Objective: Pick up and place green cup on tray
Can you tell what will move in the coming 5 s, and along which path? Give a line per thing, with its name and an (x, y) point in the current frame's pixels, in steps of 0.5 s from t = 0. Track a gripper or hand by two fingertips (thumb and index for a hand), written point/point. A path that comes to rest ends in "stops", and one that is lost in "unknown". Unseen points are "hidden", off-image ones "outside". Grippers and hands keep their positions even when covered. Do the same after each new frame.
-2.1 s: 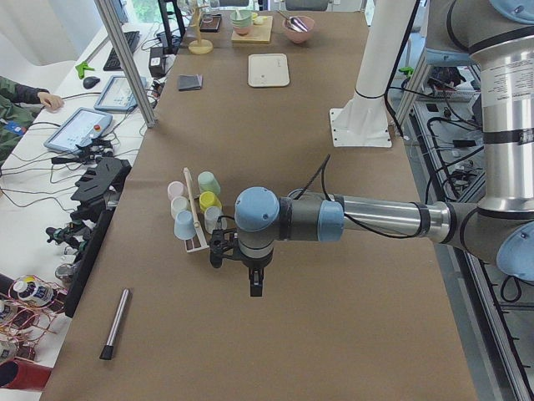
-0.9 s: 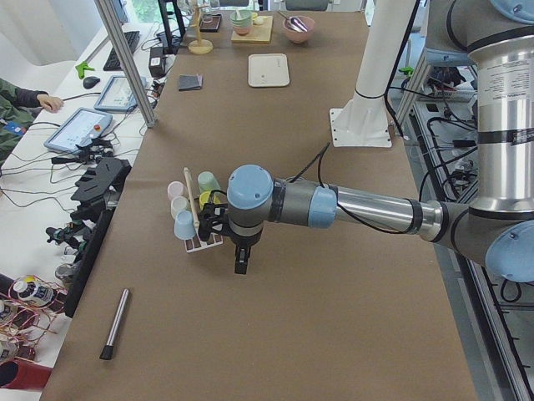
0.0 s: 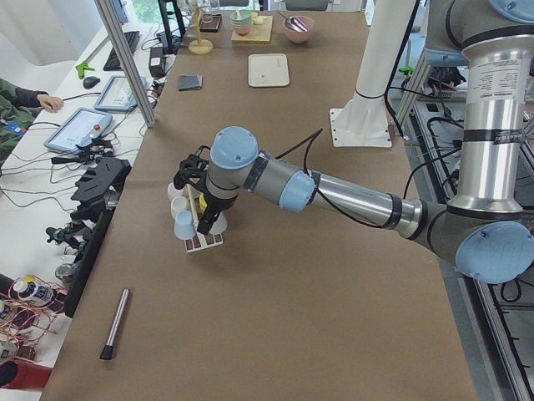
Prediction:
person's hand: (60, 100)/(63, 105) outside outside outside outside outside outside (27, 94)/(30, 100) (33, 96)/(36, 103) (43, 100)/(45, 107) (44, 100)/(46, 107)
robot's left gripper: (207, 229)/(221, 203) (196, 208)/(216, 187) (195, 186)/(217, 172) (200, 165)/(221, 160) (206, 155)/(227, 160) (193, 148)/(215, 163) (193, 146)/(211, 164) (201, 152)/(215, 167) (206, 165)/(218, 179) (204, 173)/(216, 187) (202, 177)/(211, 192)
robot's right gripper: (263, 11)/(263, 4) (264, 12)/(264, 5) (263, 12)/(265, 6) (263, 18)/(264, 12) (261, 32)/(262, 25) (257, 38)/(258, 31) (254, 42)/(256, 35) (256, 49)/(258, 43) (259, 56)/(262, 50) (262, 59)/(266, 53) (266, 59)/(270, 53)

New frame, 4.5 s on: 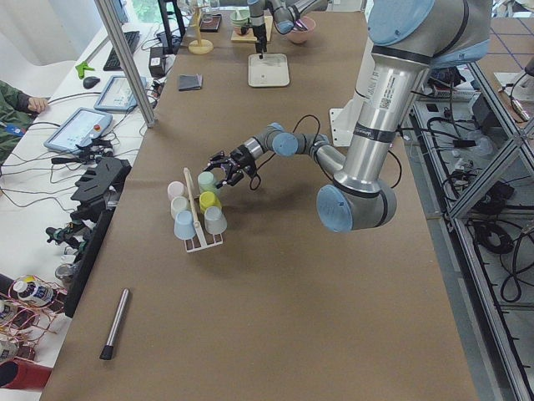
green cup: (209, 183) (208, 183) (208, 183) (208, 183) (207, 183) (206, 182) (206, 182) (206, 181) (205, 178) (204, 175) (203, 171)
cream tray: (269, 70) (265, 70) (262, 71) (259, 73) (259, 84) (258, 95) (259, 111) (260, 121) (263, 124) stops
person's hand: (44, 100)/(46, 107) (45, 100)/(46, 107) (45, 100)/(46, 107) (45, 100)/(47, 107) (45, 100)/(47, 107) (45, 100)/(47, 107) (45, 100)/(47, 107) (45, 100)/(47, 107) (45, 100)/(47, 107) (40, 100)/(41, 107) (29, 99)/(30, 107)
robot's left gripper: (204, 173)/(216, 187) (202, 178)/(211, 192) (201, 180)/(210, 194) (201, 182)/(209, 197) (201, 183)/(209, 197) (200, 185)/(207, 196) (200, 185)/(207, 196) (200, 183)/(205, 193) (199, 180)/(204, 190) stops
robot's right gripper: (263, 59)/(266, 53) (267, 59)/(270, 53) (270, 58)/(271, 56) (269, 57)/(270, 56) (263, 59)/(263, 59) (262, 80)/(262, 80) (262, 97)/(262, 96) (263, 104)/(263, 104) (265, 105)/(265, 105) (266, 105)/(265, 104) (256, 92)/(256, 88)

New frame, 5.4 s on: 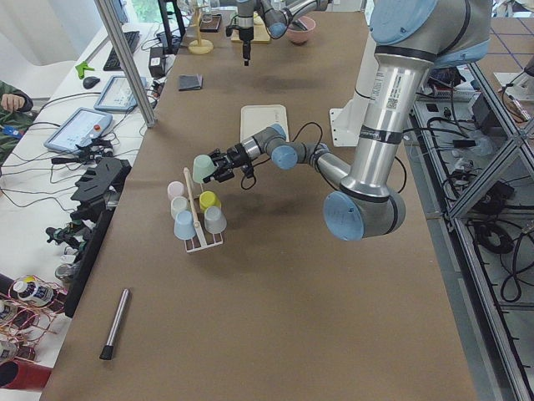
green cup: (203, 168) (201, 162) (199, 155) (204, 142) (209, 129) (215, 116) (227, 112) (239, 112) (250, 115) (253, 112) (253, 107)
robot's left gripper: (198, 171)/(203, 181) (194, 164)/(199, 176) (193, 153)/(197, 165) (195, 133)/(199, 148) (204, 121)/(207, 137) (216, 102)/(218, 117) (224, 95)/(229, 109) (234, 105)/(244, 112) (241, 110)/(253, 110) (244, 104)/(255, 99) (245, 100)/(256, 96)
robot's right gripper: (248, 67)/(249, 62) (261, 26)/(261, 19) (274, 2)/outside outside outside (276, 1)/outside stops

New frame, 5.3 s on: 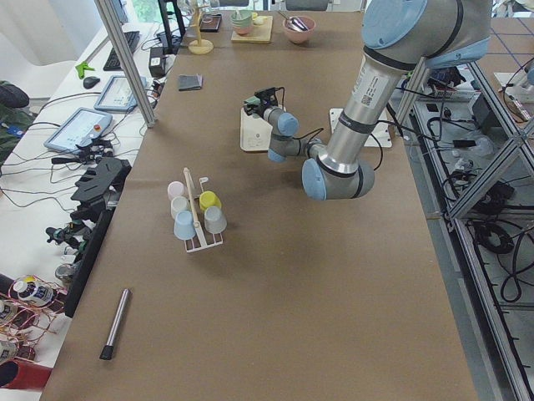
green cup: (253, 104) (257, 111) (259, 116) (260, 117) (261, 120) (263, 123) (263, 124) (264, 124) hidden hidden hidden
robot's left gripper: (246, 102)/(257, 98) (250, 108)/(262, 104) (253, 110)/(264, 107) (253, 112)/(264, 110) (253, 114)/(266, 111) (252, 119)/(269, 116) (252, 119)/(269, 116) (253, 111)/(271, 108) (249, 106)/(267, 104) (228, 117)/(245, 115) (197, 130)/(215, 135)

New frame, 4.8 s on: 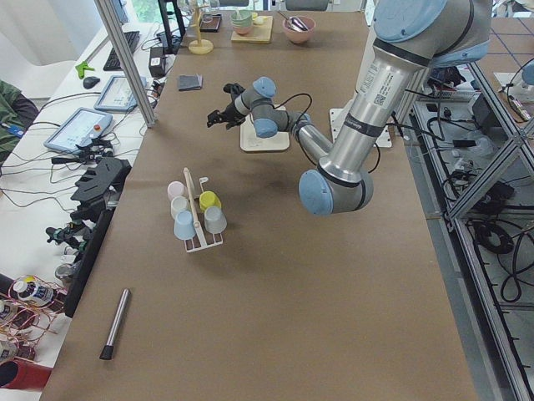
robot's left gripper: (208, 126)/(225, 129) (182, 137)/(202, 143) (165, 146)/(187, 150) (164, 188)/(187, 179) (197, 242)/(215, 221) (239, 283)/(249, 255) (253, 296)/(260, 266) (253, 298)/(260, 268) stops

